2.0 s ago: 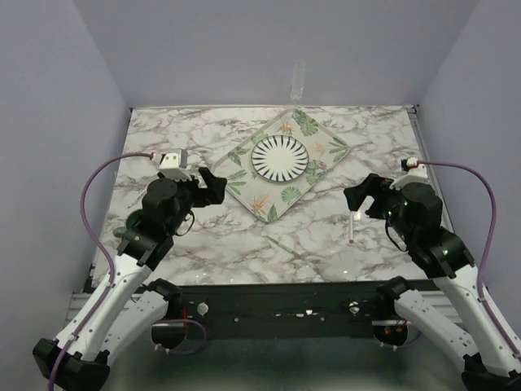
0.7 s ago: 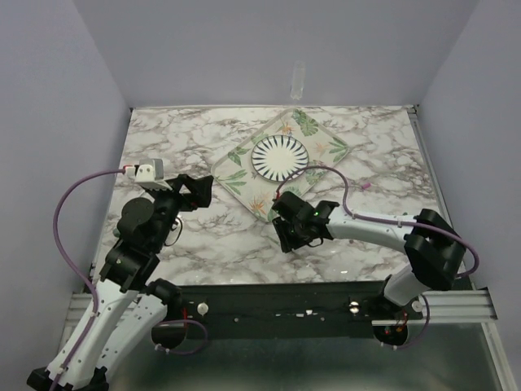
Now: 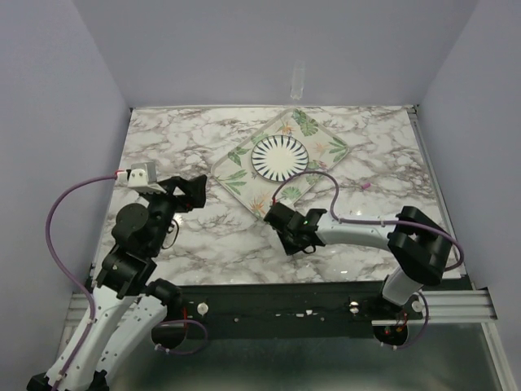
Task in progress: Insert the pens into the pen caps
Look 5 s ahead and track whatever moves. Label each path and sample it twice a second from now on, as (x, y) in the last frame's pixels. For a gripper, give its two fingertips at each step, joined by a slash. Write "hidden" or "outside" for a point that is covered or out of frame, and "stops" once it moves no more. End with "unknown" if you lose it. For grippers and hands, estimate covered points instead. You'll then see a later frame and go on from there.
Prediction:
green pen: hidden hidden (259, 218) (258, 218) (257, 218) (256, 218) (256, 217) (299, 207) (322, 209) stops
robot's left gripper: (178, 176)/(204, 175) (195, 193)/(214, 190) (238, 206)/(250, 206) (255, 205)/(260, 207) (259, 205)/(259, 205) (260, 205)/(260, 205) (252, 202)/(263, 203) (202, 163)/(220, 156) (195, 175)/(204, 173) (200, 181)/(208, 180) (202, 183)/(208, 182)
robot's right gripper: (288, 248)/(291, 247) (291, 236)/(291, 236) (265, 223)/(265, 223) (255, 226)/(255, 226) (255, 244)/(261, 240) (258, 245)/(262, 241) (259, 241)/(259, 241) (296, 232)/(296, 232) (317, 233)/(317, 233) stops

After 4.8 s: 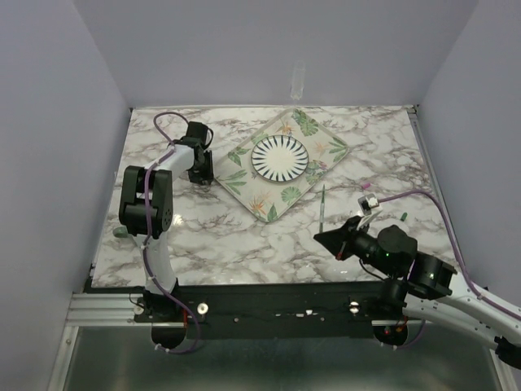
green pen: (322, 209) (322, 209) (297, 220) (262, 228) (243, 228) (244, 223) stops
clear pen cap: (205, 182) (205, 182) (226, 177) (242, 179) (243, 184) (241, 186) (241, 188) stops
robot's left gripper: (201, 182)/(209, 182) (205, 182)/(205, 182) (219, 175)/(219, 175) (243, 178)/(243, 178) (240, 181)/(240, 181) (239, 182)/(239, 182) (238, 185)/(238, 185) stops
robot's right gripper: (317, 234)/(317, 234) (319, 233)/(319, 233) (298, 242)/(298, 242) (263, 252)/(263, 252) (246, 254)/(246, 254) (247, 250)/(247, 250) stops

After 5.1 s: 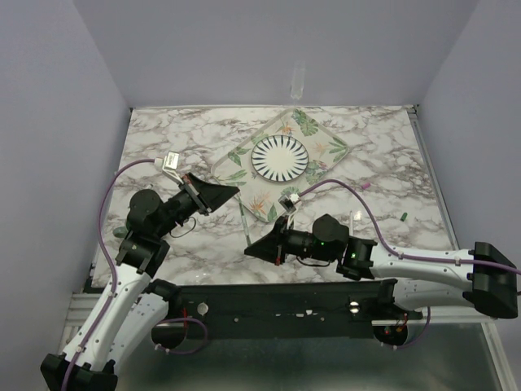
green pen: (244, 222) (243, 222) (243, 218) (243, 213) (243, 211) (243, 211) (243, 213) (243, 213) (242, 206) (249, 203) (276, 214)
clear pen cap: (239, 191) (239, 194) (238, 195) (238, 191) (238, 187) (238, 187) (238, 189) (237, 190) (233, 186) (240, 184) (272, 195)
robot's left gripper: (237, 187)/(237, 187) (237, 191)/(237, 191) (238, 195)/(238, 195) (238, 196)/(242, 197) (240, 185)/(246, 188) (239, 185)/(246, 188) (239, 182)/(244, 185) (242, 186)/(242, 186) (237, 178)/(237, 178) (237, 171)/(238, 171) (240, 148)/(257, 149)
robot's right gripper: (246, 248)/(246, 248) (247, 248)/(247, 248) (245, 244)/(245, 244) (244, 237)/(244, 237) (244, 235)/(244, 235) (244, 236)/(244, 236) (244, 239)/(244, 239) (247, 238)/(247, 238) (250, 224)/(250, 224) (250, 216)/(250, 216) (284, 240)/(284, 240)

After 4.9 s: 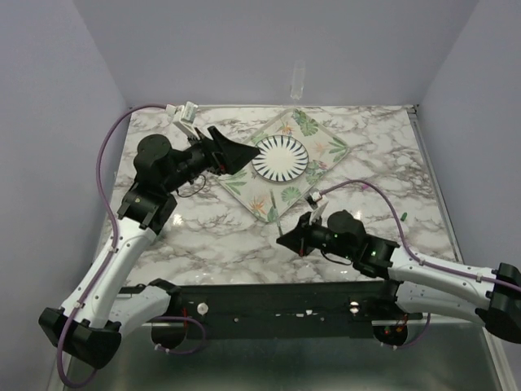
green pen: (276, 214) hidden hidden hidden hidden (303, 232) stops
clear pen cap: (272, 195) hidden hidden hidden hidden (301, 217) stops
white pen with pink end: hidden hidden (351, 226) (351, 226) (351, 226) (351, 226) (345, 224) (333, 205) (287, 201) (276, 198) (272, 198)
robot's left gripper: (242, 147)/(258, 149) (205, 169)/(230, 168) (197, 166)/(224, 165) (197, 166)/(223, 165) (198, 168)/(225, 167) (201, 168)/(227, 168) (202, 168)/(228, 169) (247, 187)/(264, 195) (272, 199)/(283, 208) (278, 205)/(280, 207) (277, 206)/(277, 206)
robot's right gripper: (279, 236)/(279, 236) (305, 247)/(305, 247) (302, 248)/(308, 247) (302, 241)/(310, 241) (340, 218)/(348, 220) (349, 224)/(356, 226) (348, 221)/(348, 221) (333, 201)/(333, 201) (282, 194)/(282, 194) (276, 194)/(276, 194) (287, 184)/(297, 189)

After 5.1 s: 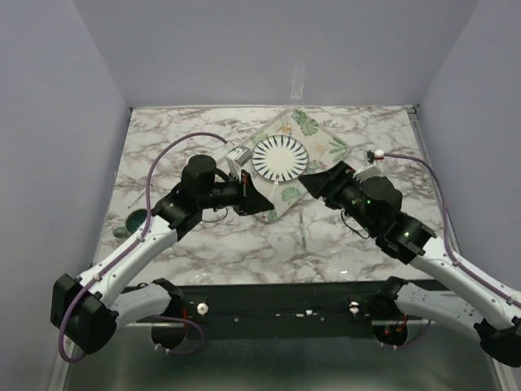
white pen with pink end: (271, 198) (252, 192) (244, 190) stops
pink pen cap: hidden (366, 186) (366, 186) (366, 186) (366, 186) (365, 190) (365, 192) hidden (396, 154) (400, 146) hidden
robot's left gripper: (273, 205)/(273, 205) (252, 196)/(252, 196) (247, 197)/(247, 197) stops
robot's right gripper: (302, 175)/(314, 183) (362, 174)/(376, 186) (369, 172)/(380, 171) (371, 177)/(381, 176) (369, 181)/(379, 180) (370, 198)/(380, 198) (357, 191)/(365, 190) (357, 187)/(366, 184) (380, 145)/(396, 146) (392, 128)/(405, 136) (397, 125)/(405, 137)

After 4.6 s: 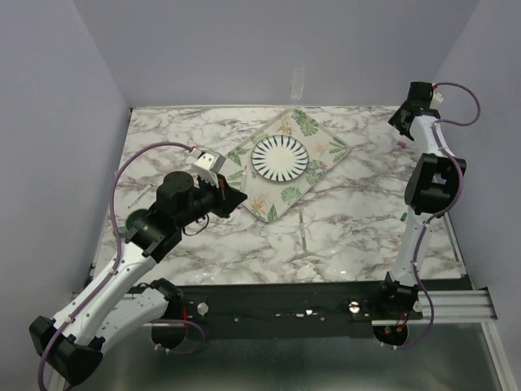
robot's right gripper: (395, 125)/(408, 135) (397, 123)/(404, 135) (400, 126)/(402, 139) (401, 133)/(400, 146) (400, 141)/(398, 148) (407, 107)/(407, 107) (403, 110)/(403, 110) (402, 129)/(402, 129) (402, 138)/(402, 138) (404, 143)/(404, 143) (405, 150)/(405, 150)

